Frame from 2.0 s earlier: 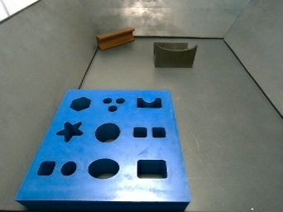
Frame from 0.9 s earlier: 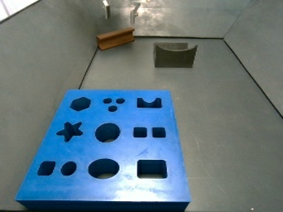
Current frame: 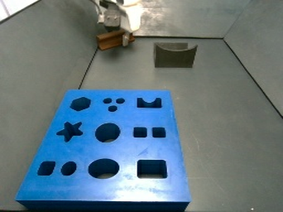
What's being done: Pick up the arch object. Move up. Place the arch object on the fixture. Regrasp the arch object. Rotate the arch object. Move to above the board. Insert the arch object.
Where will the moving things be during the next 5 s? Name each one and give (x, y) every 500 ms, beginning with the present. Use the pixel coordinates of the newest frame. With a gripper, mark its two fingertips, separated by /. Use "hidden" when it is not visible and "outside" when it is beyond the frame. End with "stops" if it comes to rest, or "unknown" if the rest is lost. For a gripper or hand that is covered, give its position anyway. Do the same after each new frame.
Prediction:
brown arch block: (115, 39) (116, 40) (116, 38) (116, 36) (115, 34) (115, 23) (114, 11) (107, 2) (111, 2) (126, 5) (143, 5)
gripper: (125, 45)/(111, 37) (122, 45)/(116, 41) (122, 45)/(116, 41) (122, 45)/(117, 41) (122, 39)/(116, 36) (122, 30)/(116, 27) (122, 17)/(116, 14) (121, 1)/outside outside (140, 4)/(127, 3) (155, 8)/(142, 8)

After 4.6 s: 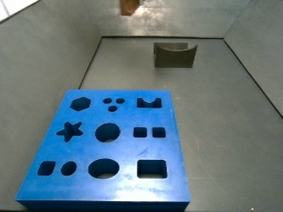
brown arch block: (130, 6) (147, 4) (163, 3) (175, 3) (178, 6) (178, 14) (178, 24) (177, 34) (177, 38) stops
gripper: (143, 5)/(130, 5) (158, 8)/(144, 9) (172, 6)/(158, 7) (183, 6)/(169, 7) (188, 6)/(174, 6) (184, 24)/(171, 24) (182, 47)/(170, 46) (183, 48)/(171, 47) (193, 37)/(165, 36) (198, 15)/(168, 14) outside

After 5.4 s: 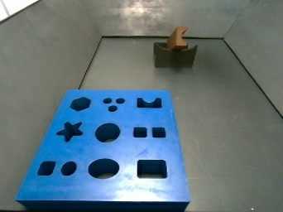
brown arch block: (177, 38) (177, 38) (177, 38) (177, 38) (177, 38) (177, 38) (177, 38) (177, 38) (175, 35) (171, 27) (159, 13)
gripper: outside outside outside outside outside outside outside (198, 22)/(168, 23) (194, 42)/(166, 43) (180, 29)/(167, 29) (169, 5)/(156, 5)

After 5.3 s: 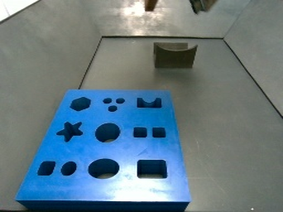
brown arch block: (151, 3) (137, 1) (130, 3) (129, 8) (127, 12) (127, 21) (128, 30) (128, 39) stops
gripper: outside outside outside outside outside outside (133, 9)/(119, 8) (133, 28)/(120, 28) (134, 28)/(121, 28) (139, 28)/(115, 28) (142, 13)/(112, 13)

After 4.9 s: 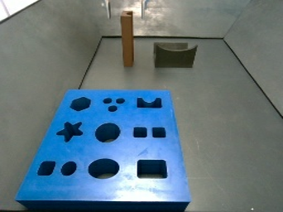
brown arch block: (128, 39) (128, 39) (128, 39) (128, 39) (128, 39) (128, 39) (128, 38) (129, 34) (129, 31) (130, 22) (131, 13)
gripper: (142, 18)/(113, 18) (141, 1)/(110, 1) (140, 3)/outside (137, 4)/outside (132, 5)/outside (127, 6)/outside (124, 10)/(125, 1) (125, 31)/(126, 21) (127, 28)/(128, 24) (130, 6)/(130, 2) outside

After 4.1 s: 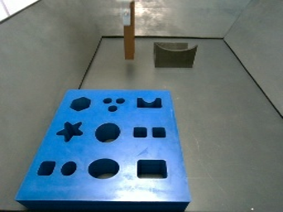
brown arch block: (129, 30) (130, 20) (131, 11) (133, 1) (133, 6) (134, 11) (133, 13) (131, 14) (134, 20) (149, 28) (154, 34)
gripper: (128, 25)/(128, 20) (131, 1)/outside outside outside outside outside outside outside outside outside (172, 7)/(145, 6)

